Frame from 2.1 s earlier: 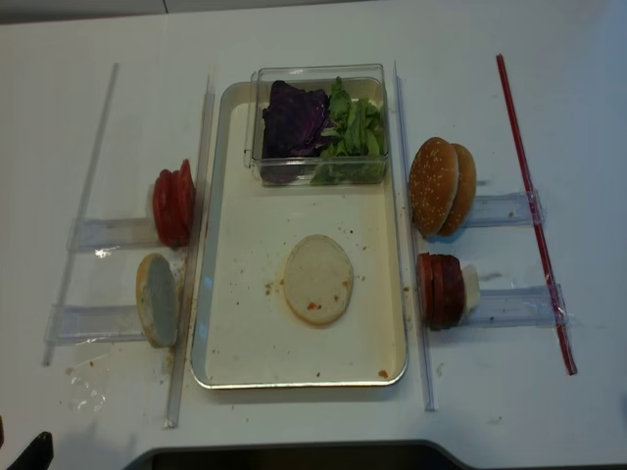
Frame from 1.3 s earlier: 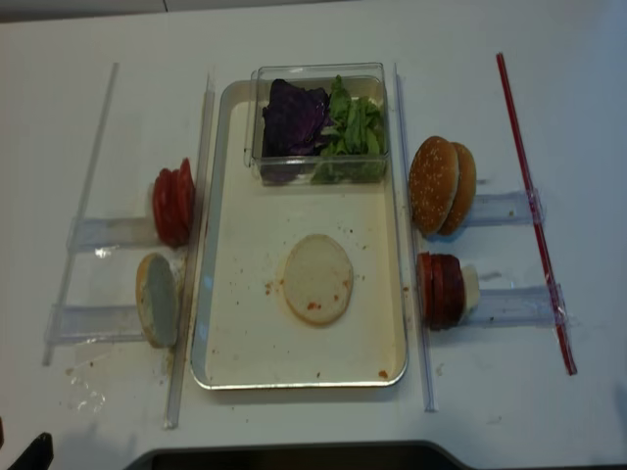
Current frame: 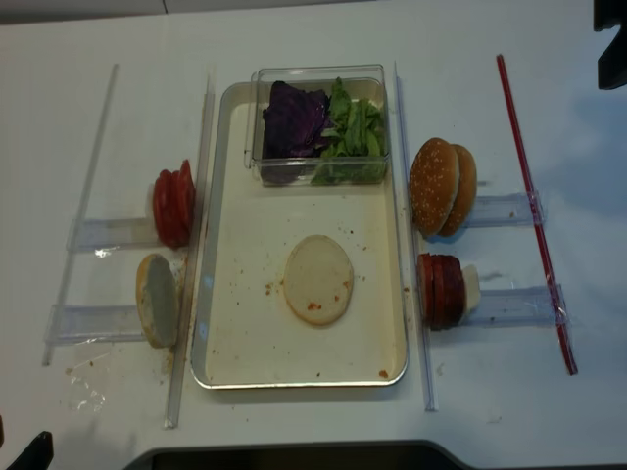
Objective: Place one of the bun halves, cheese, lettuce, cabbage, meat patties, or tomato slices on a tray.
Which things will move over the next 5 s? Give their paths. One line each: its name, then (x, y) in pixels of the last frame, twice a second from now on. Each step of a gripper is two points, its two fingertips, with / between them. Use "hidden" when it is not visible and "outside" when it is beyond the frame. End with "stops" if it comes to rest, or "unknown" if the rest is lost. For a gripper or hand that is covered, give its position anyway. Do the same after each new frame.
green lettuce leaf: (354, 121) (354, 121) (354, 121) (354, 121) (354, 121) (354, 121) (354, 123) (354, 125) (355, 128) (355, 122) (353, 100)
right gripper: (601, 88)/(625, 90) (533, 69)/(573, 72) (407, 68)/(446, 65) (346, 89)/(391, 82) (331, 103)/(377, 97) (331, 115)/(376, 115) (334, 130)/(378, 133) (340, 139)/(371, 142) (350, 144)/(364, 146) (355, 135)/(363, 137) (356, 112)/(364, 113)

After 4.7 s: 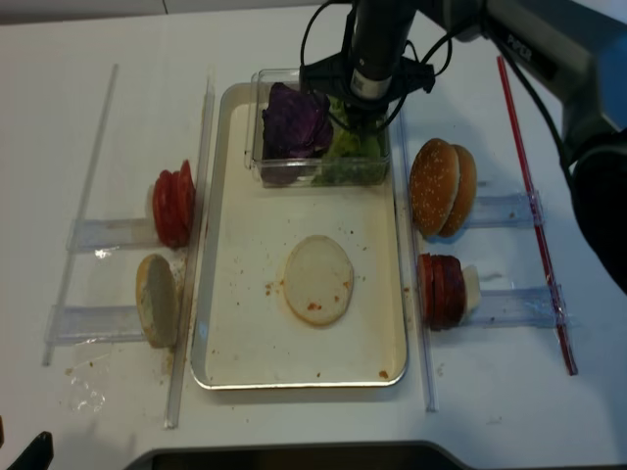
green lettuce leaf: (355, 117) (352, 86) (340, 52) (318, 81) (314, 159) (321, 239) (320, 268) (321, 279) stops
right gripper: (356, 128)/(363, 129) (357, 99)/(365, 100) (347, 65)/(355, 66) (328, 94)/(336, 96) (323, 168)/(331, 170) (328, 244)/(335, 246) (324, 272)/(332, 274) (319, 281)/(334, 283) (320, 267)/(341, 266) (321, 251)/(348, 246) (322, 234)/(355, 226)

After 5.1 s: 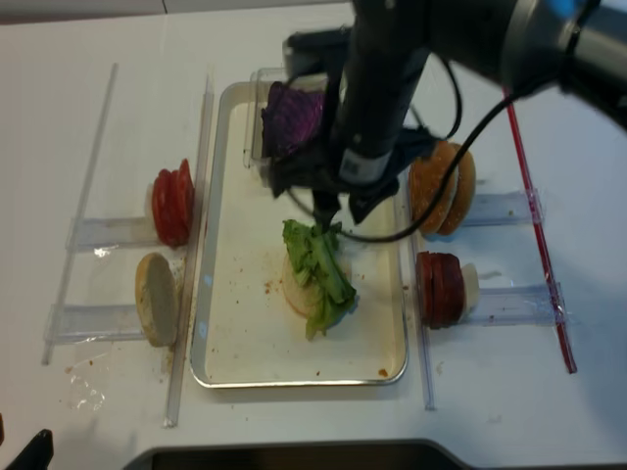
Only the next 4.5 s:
right gripper: (322, 231)/(357, 223) (425, 170)/(464, 166) (563, 162)/(601, 165) (621, 186)/(625, 189) outside outside outside outside outside outside

